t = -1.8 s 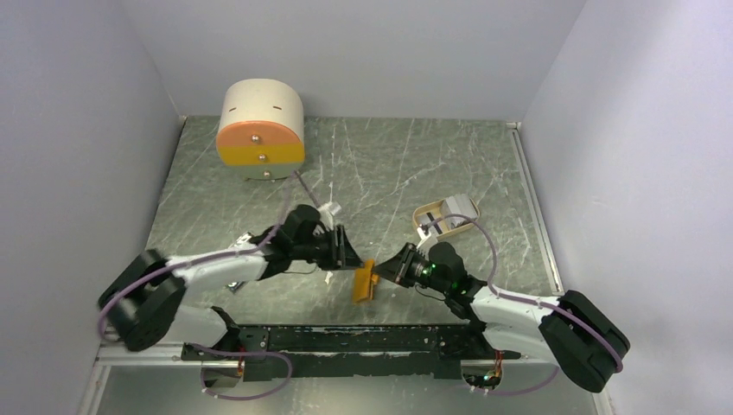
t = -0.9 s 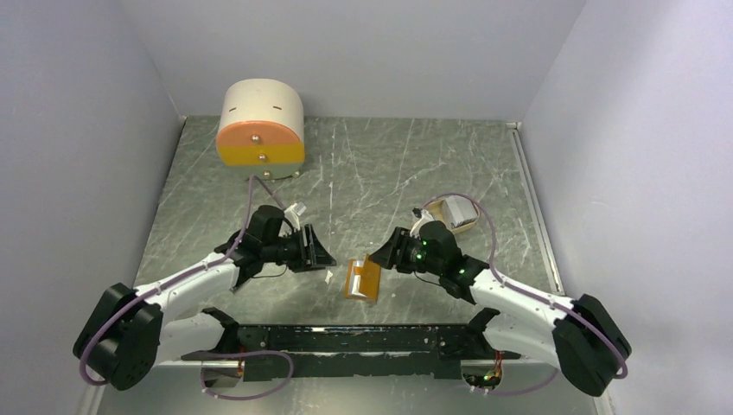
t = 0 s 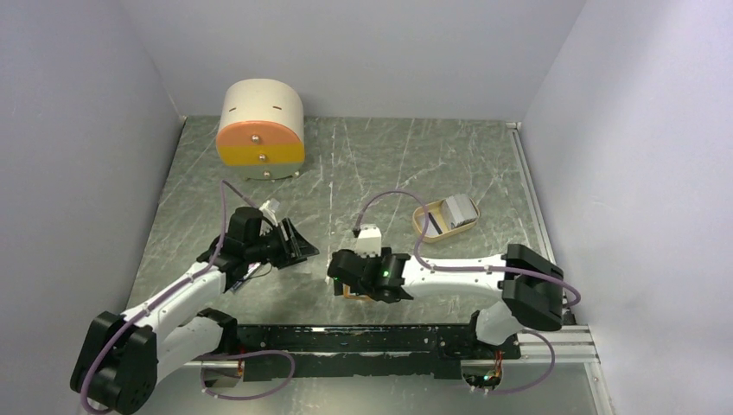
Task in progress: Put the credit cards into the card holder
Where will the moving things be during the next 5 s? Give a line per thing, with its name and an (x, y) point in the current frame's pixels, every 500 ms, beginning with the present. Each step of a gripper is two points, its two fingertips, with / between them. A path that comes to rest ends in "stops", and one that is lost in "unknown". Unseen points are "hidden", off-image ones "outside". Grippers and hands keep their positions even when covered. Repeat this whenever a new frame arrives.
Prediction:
orange card holder: (361, 281) (361, 281) hidden hidden (364, 269) (351, 249) (344, 243) (348, 242) (349, 245) (352, 244) (355, 235)
robot's left gripper: (306, 256)/(317, 250) (299, 258)/(310, 253) (299, 260)/(310, 254) (299, 259)/(310, 253) (312, 251)/(319, 249) (324, 250)/(322, 249) (337, 261)/(332, 261) (342, 251)/(342, 252) (343, 253)/(344, 254) (337, 256)/(342, 262) (340, 253)/(336, 259)
robot's right gripper: (340, 281)/(374, 278) (337, 280)/(371, 277) (343, 277)/(373, 273) (360, 274)/(365, 273) (360, 264)/(365, 264) (357, 242)/(358, 242) (352, 237)/(351, 237) (344, 239)/(347, 239) (341, 245)/(351, 247) (353, 242)/(354, 242) (357, 232)/(357, 232)

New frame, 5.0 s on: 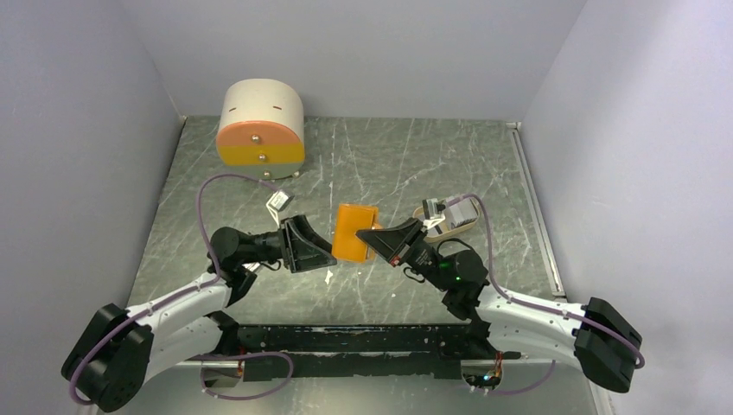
orange card holder: (355, 234) (350, 238) (349, 242) (351, 246) (351, 249) (347, 251) (342, 247) (347, 236) (347, 235) (346, 238) (347, 241)
robot's left gripper: (341, 253)/(336, 259) (344, 254)/(341, 256) (346, 248)/(346, 248) (344, 261)/(344, 261) (341, 263)/(342, 267) (342, 268)/(339, 269) (339, 263)/(338, 263) (344, 250)/(344, 250) (345, 250)/(345, 250) (344, 253)/(344, 253) (344, 257)/(344, 257)
robot's right gripper: (357, 232)/(357, 232) (349, 238)/(349, 238) (351, 235)/(357, 235) (347, 234)/(359, 232) (356, 236)/(357, 236) (349, 240)/(350, 239) (360, 240)/(372, 231) (369, 240)/(383, 222) (363, 234)/(378, 220) (369, 231)/(385, 224) (372, 238)/(372, 238)

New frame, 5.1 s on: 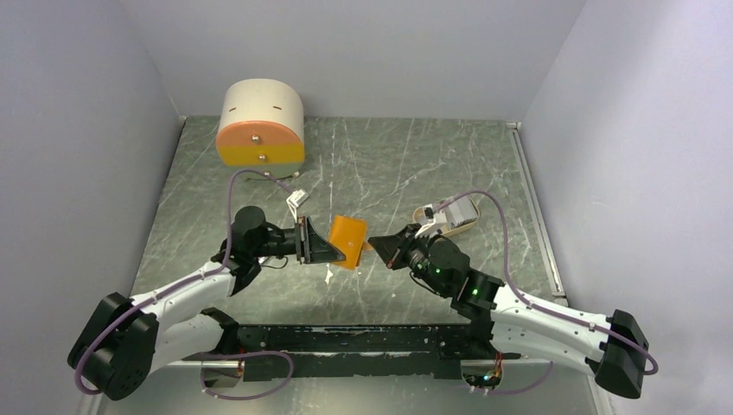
orange card holder: (347, 242) (345, 256) (339, 259) stops
robot's left gripper: (344, 256)/(344, 256) (340, 266)/(342, 266) (336, 271)/(338, 271) stops
robot's right gripper: (371, 238)/(372, 238) (362, 260)/(363, 260) (347, 268)/(352, 268) (341, 264)/(353, 263) (363, 251)/(372, 251) (354, 258)/(364, 261) (349, 254)/(357, 257) (348, 256)/(352, 258) (343, 258)/(350, 260) (347, 260)/(353, 262) (351, 264)/(355, 264)

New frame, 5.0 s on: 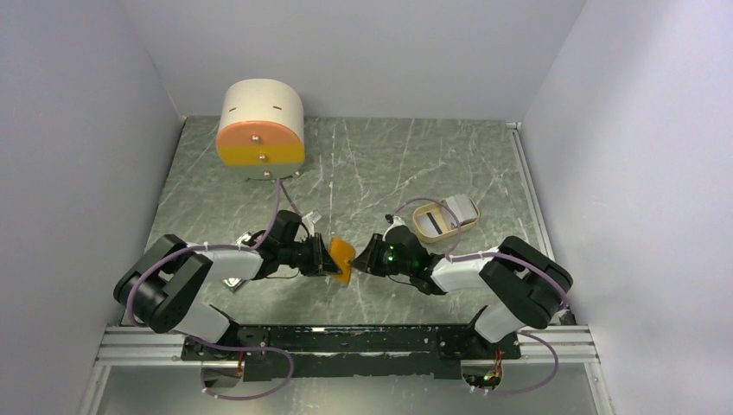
robot's left gripper: (339, 272)/(340, 272) (339, 272)/(340, 272) (339, 273)/(340, 272) (339, 273)/(341, 272) (340, 273)/(341, 273) (339, 273)/(341, 273) (340, 273)/(341, 273) (339, 273)/(341, 272) (344, 269)/(347, 268) (330, 250)/(352, 244) (301, 219)/(329, 216)
robot's right gripper: (351, 263)/(355, 264) (351, 260)/(354, 261) (347, 260)/(351, 261) (346, 259)/(348, 260) (347, 260)/(348, 260) (344, 260)/(346, 260) (344, 260)/(345, 260) (344, 260)/(345, 260) (345, 243)/(371, 243) (367, 229)/(396, 229) (378, 227)/(410, 228)

